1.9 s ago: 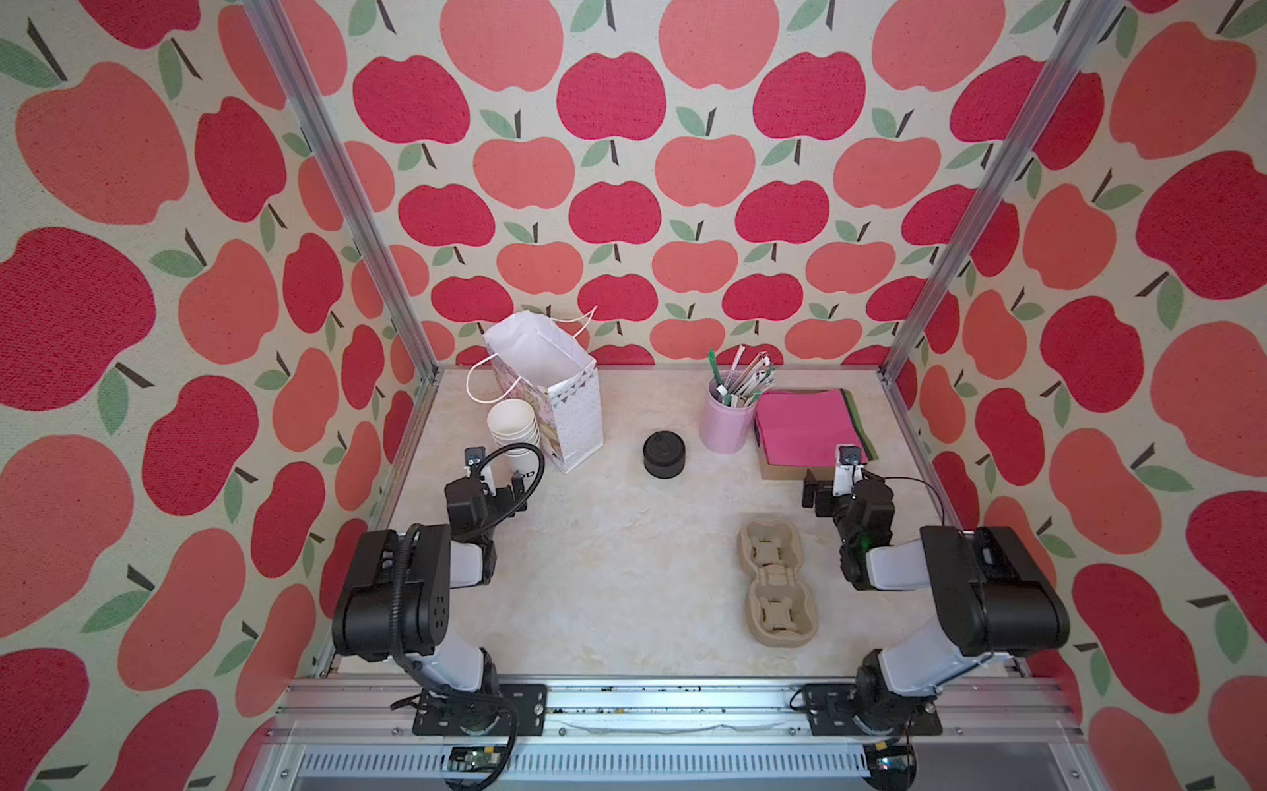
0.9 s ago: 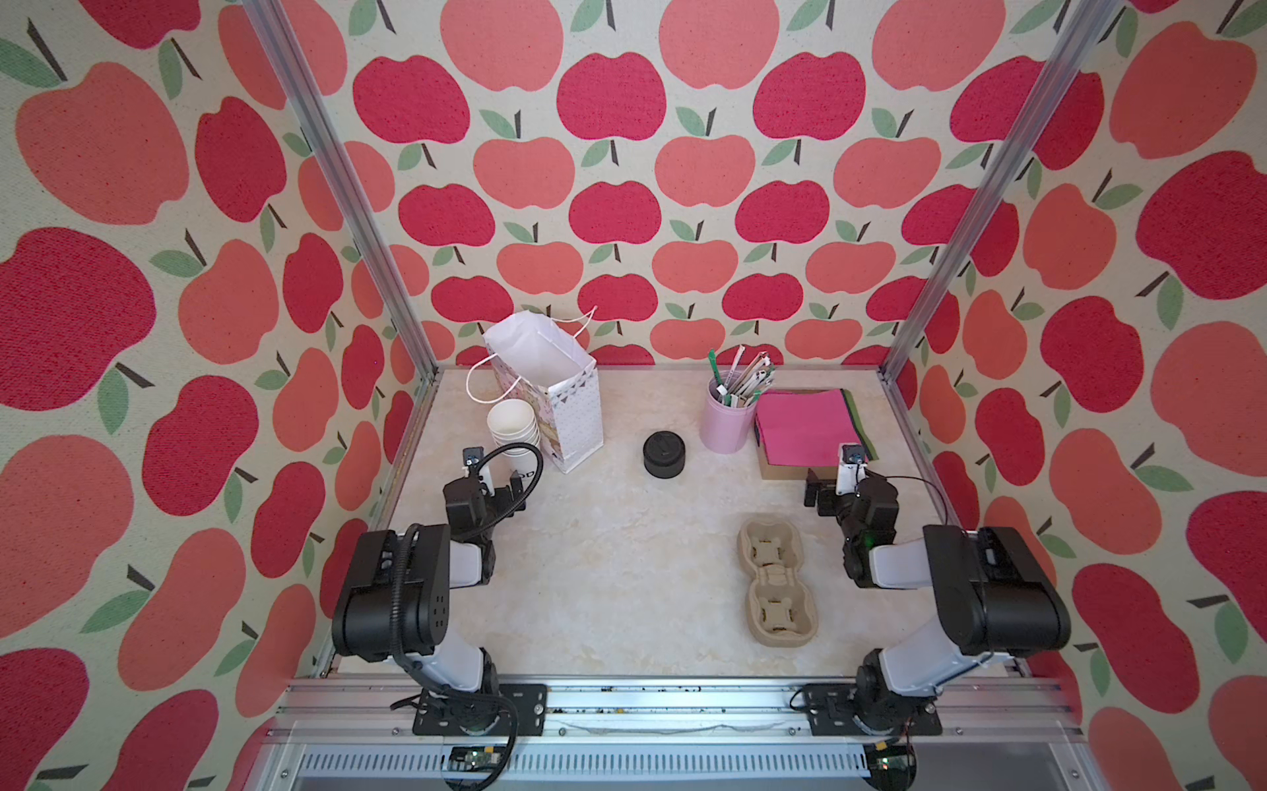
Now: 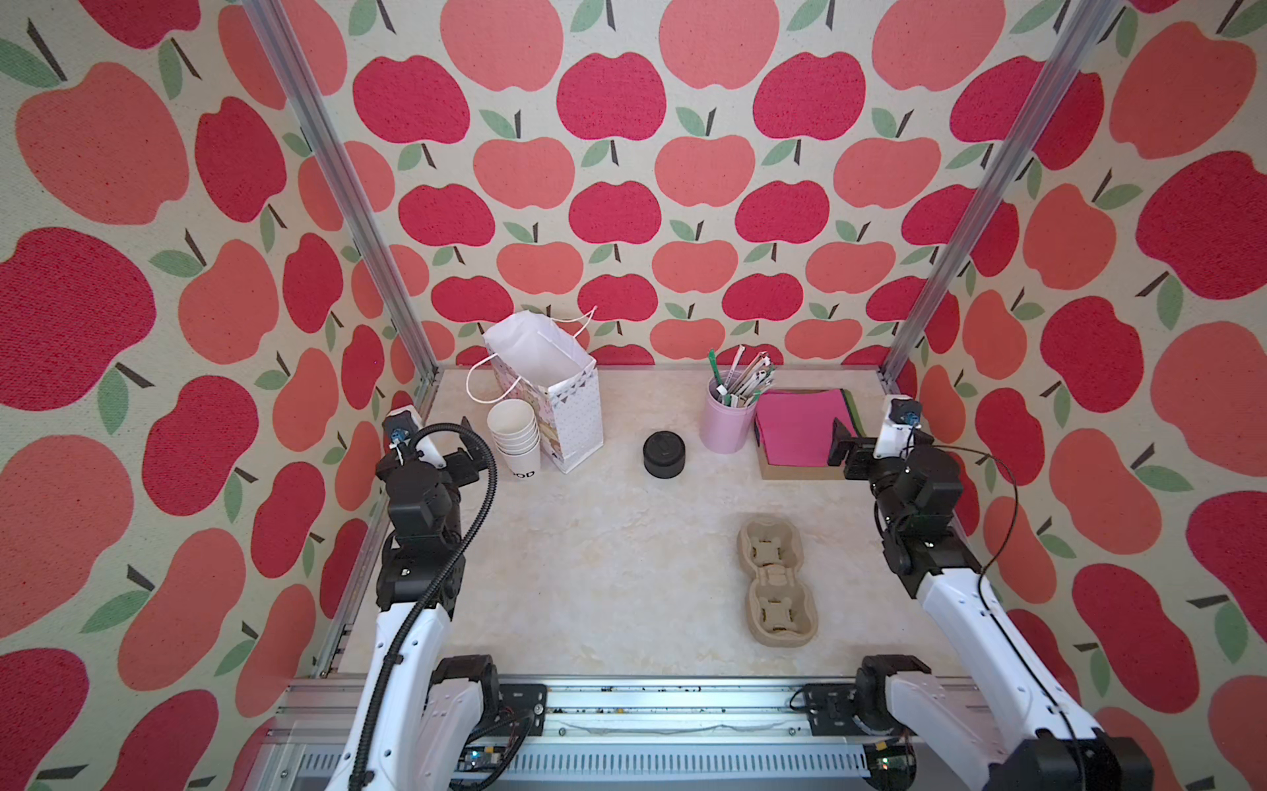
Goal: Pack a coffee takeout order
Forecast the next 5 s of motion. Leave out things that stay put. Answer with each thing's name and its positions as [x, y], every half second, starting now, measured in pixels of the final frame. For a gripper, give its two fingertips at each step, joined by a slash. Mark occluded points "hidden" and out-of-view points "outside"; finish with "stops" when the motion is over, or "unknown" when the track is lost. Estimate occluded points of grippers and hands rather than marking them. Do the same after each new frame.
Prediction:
stack of white paper cups: [515, 441] [515, 441] [515, 441] [515, 441] [519, 438] [525, 440] [518, 441] [515, 465] stops
white paper cup: [513, 431] [513, 431] [513, 431] [513, 431] [518, 430] [520, 431] [514, 431] [510, 454] [506, 443] [513, 419] [585, 468]
robot's left gripper: [406, 440]/[465, 421] [426, 442]/[475, 420] [456, 452]/[480, 429] [467, 432]/[484, 416] [495, 430]/[505, 422] [497, 433]/[498, 432] [485, 431]/[486, 430] [483, 459]/[484, 459] [478, 448]/[479, 447] [477, 415]/[478, 414] [560, 476]/[562, 475]
robot's right gripper: [836, 421]/[894, 423] [792, 441]/[844, 430] [780, 454]/[829, 440] [779, 456]/[827, 439] [778, 450]/[826, 432] [777, 450]/[825, 433] [738, 465]/[782, 443] [616, 481]/[646, 473] [570, 458]/[598, 458] [586, 438]/[625, 425] [667, 426]/[716, 408]

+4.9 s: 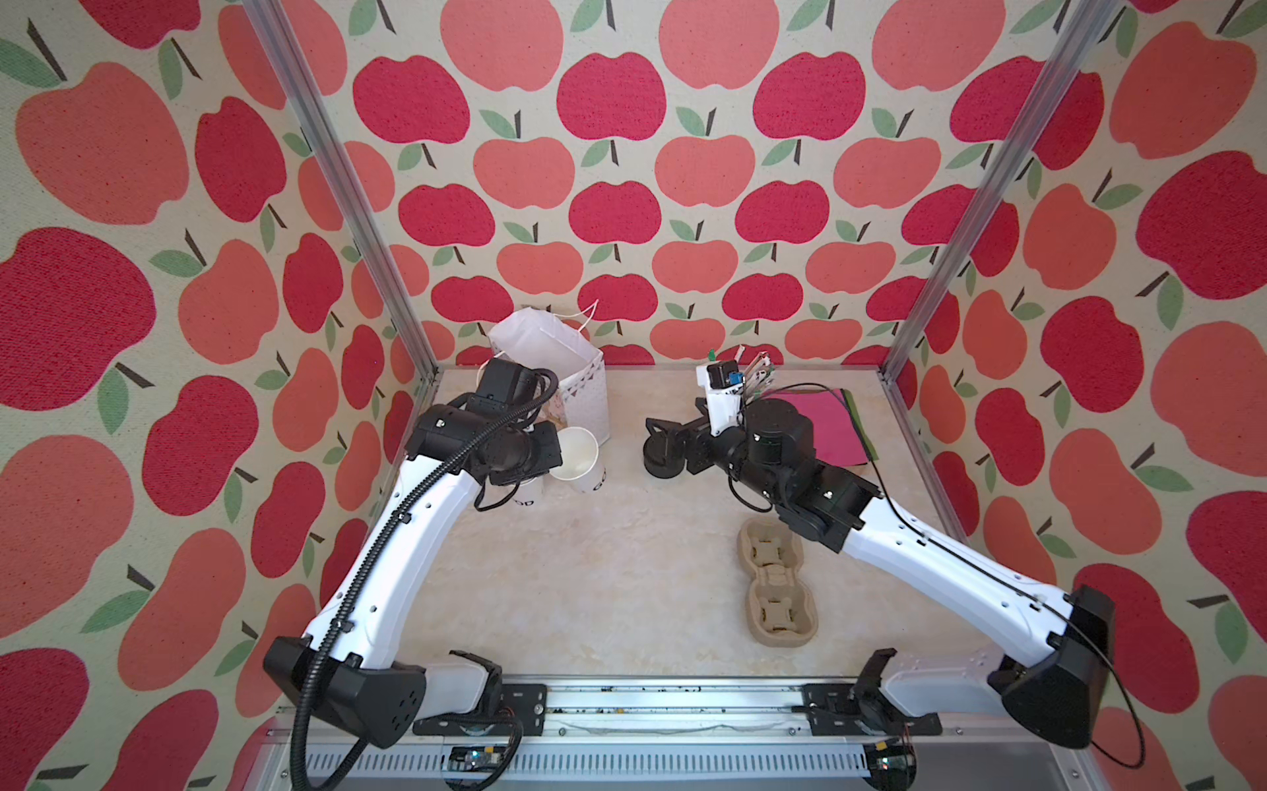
white paper cup: [578, 459] [612, 503] [632, 532] stops
robot's left gripper: [547, 460]/[548, 459] [591, 517]/[593, 517] [609, 527]/[610, 526] [608, 528]/[626, 526] [580, 479]/[624, 473] [532, 485]/[586, 474] [541, 492]/[594, 487] stops
robot's right gripper: [648, 421]/[695, 403] [703, 464]/[752, 448] [714, 477]/[765, 464] [722, 483]/[773, 471] [695, 467]/[744, 445] [647, 457]/[685, 430] [648, 456]/[680, 435] [645, 455]/[675, 435] [648, 456]/[675, 439] [649, 451]/[675, 434] [649, 437]/[677, 420]

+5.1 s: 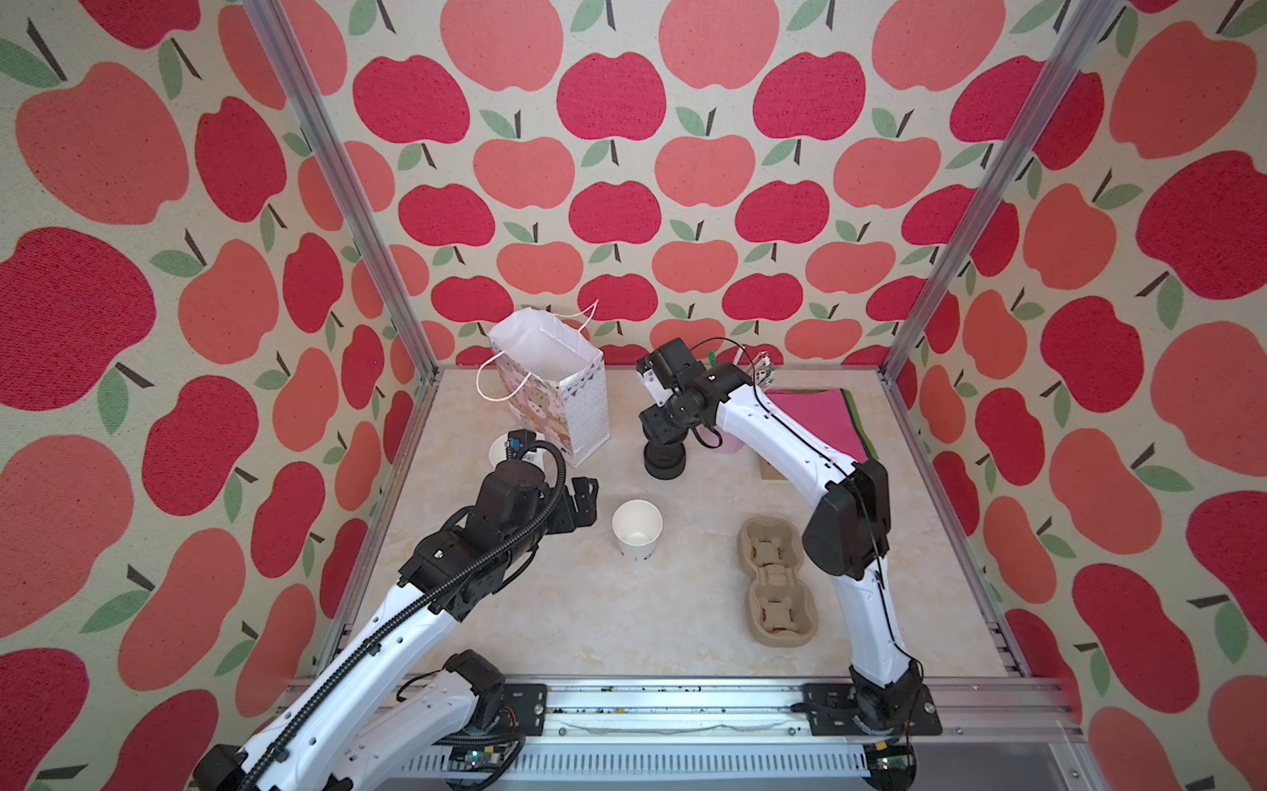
black cup lid: [663, 423] [647, 451] [647, 512] [642, 517] [636, 522] stops
robot's left gripper: [544, 490]/[596, 484] [534, 497]/[584, 486] [536, 507]/[579, 491] [535, 513]/[577, 495] [534, 514]/[576, 496] [535, 519]/[577, 500] [537, 520]/[579, 501] [539, 523]/[579, 504] [560, 528]/[590, 510] [584, 524]/[607, 506] [595, 529]/[616, 513]
robot's right gripper: [649, 430]/[677, 413] [635, 460]/[662, 435] [636, 521]/[661, 494] [629, 527]/[654, 502] [621, 531]/[645, 506] stops

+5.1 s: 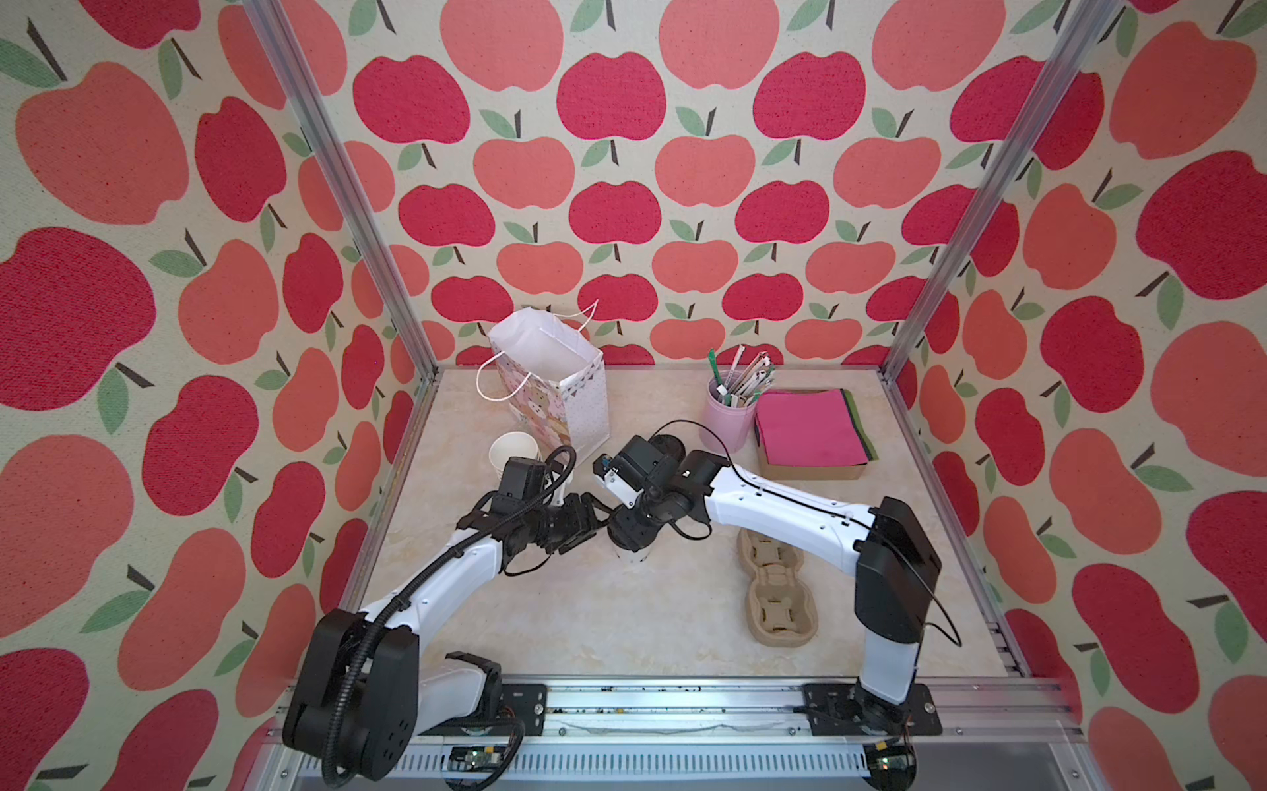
robot's right gripper: [618, 539]/[642, 512] [617, 540]/[643, 511] [618, 541]/[647, 509] [623, 542]/[653, 510] [634, 529]/[667, 500] [643, 519]/[678, 495] [655, 508]/[684, 493] [649, 514]/[670, 504] [645, 514]/[662, 507] stops

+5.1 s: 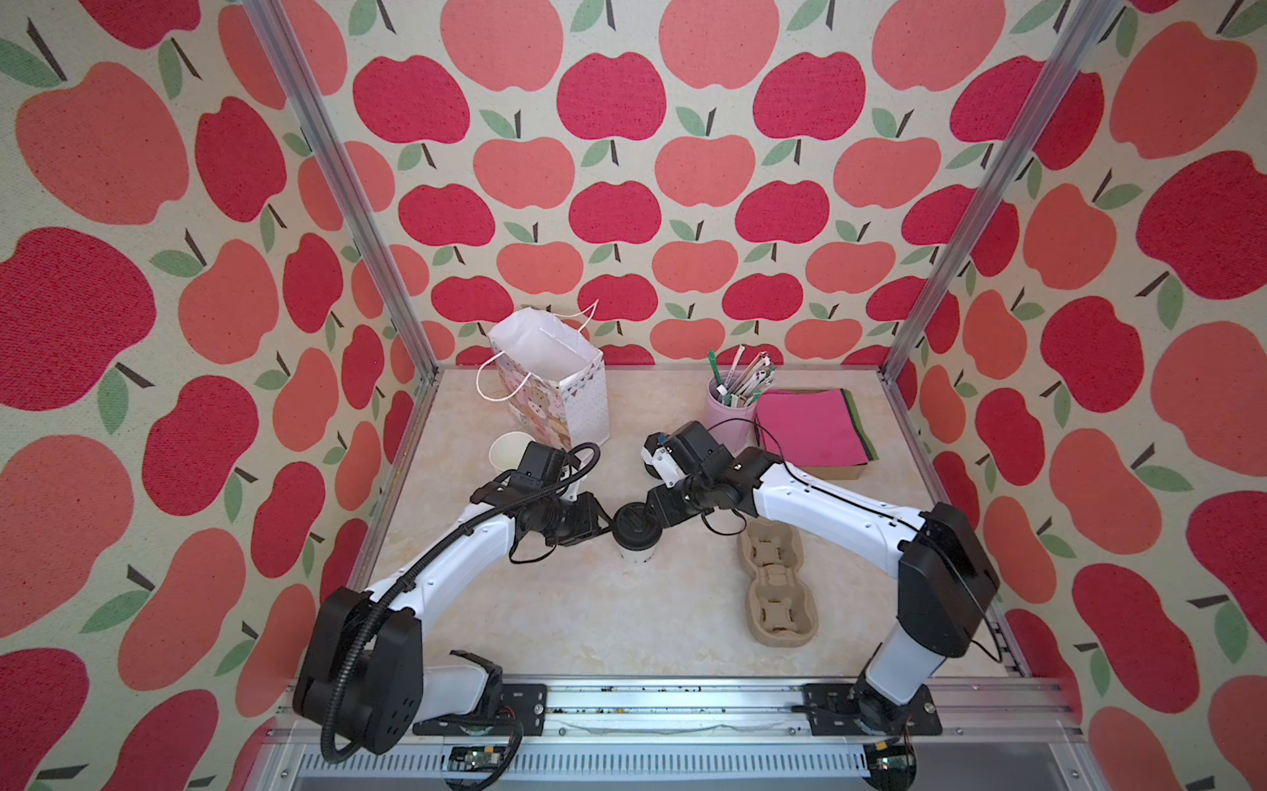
white paper cup: [636, 534] [636, 534] [636, 534] [636, 534] [636, 534] [636, 534] [636, 534] [636, 534] [647, 530] [691, 515] [721, 501]
black cup lid: [636, 526] [636, 526] [636, 526] [636, 526] [636, 526] [636, 526] [636, 526] [636, 526] [647, 521] [691, 505] [723, 491]
robot's left gripper: [601, 530]/[614, 526] [573, 516]/[597, 507] [552, 497]/[581, 489] [543, 494]/[583, 485] [532, 504]/[576, 491] [532, 508]/[576, 494] stops
robot's right gripper: [645, 515]/[661, 508] [637, 501]/[660, 490] [638, 492]/[671, 469] [649, 507]/[690, 473] [625, 534]/[662, 496] [622, 538]/[655, 504] [622, 539]/[652, 508] [623, 539]/[649, 511] [627, 536]/[652, 509] [678, 515]/[706, 494] [718, 492]/[749, 477]

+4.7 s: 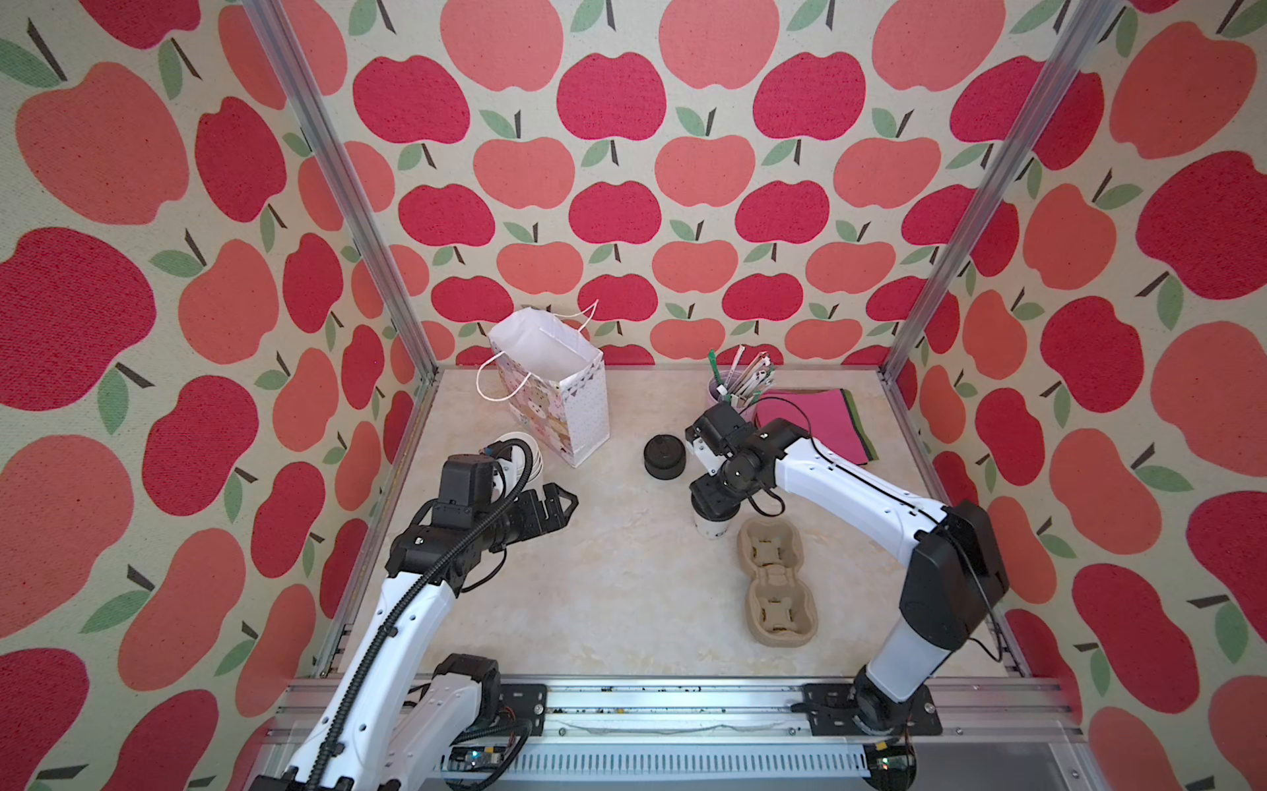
white paper gift bag: [554, 384] [554, 384] [554, 384] [554, 384] [554, 384] [554, 384] [554, 384] [557, 374] [562, 357] [590, 390] [618, 458]
black cup lid: [715, 496] [728, 487] [737, 481] stops
robot's left gripper: [533, 515]/[576, 500] [533, 515]/[576, 500] [533, 515]/[575, 500] [524, 505]/[569, 491] [510, 433]/[559, 426] [464, 338]/[508, 324] [483, 359]/[513, 345] [492, 359]/[501, 354] [499, 341]/[500, 340] [516, 319]/[517, 318] [535, 427]/[536, 426]
robot's right gripper: [701, 506]/[731, 487] [722, 487]/[753, 473] [719, 487]/[756, 470] [721, 473]/[763, 455] [735, 470]/[782, 450] [737, 477]/[783, 457] [733, 480]/[779, 461] [733, 487]/[778, 469] [738, 486]/[784, 467] [756, 479]/[805, 459] [766, 486]/[817, 466]

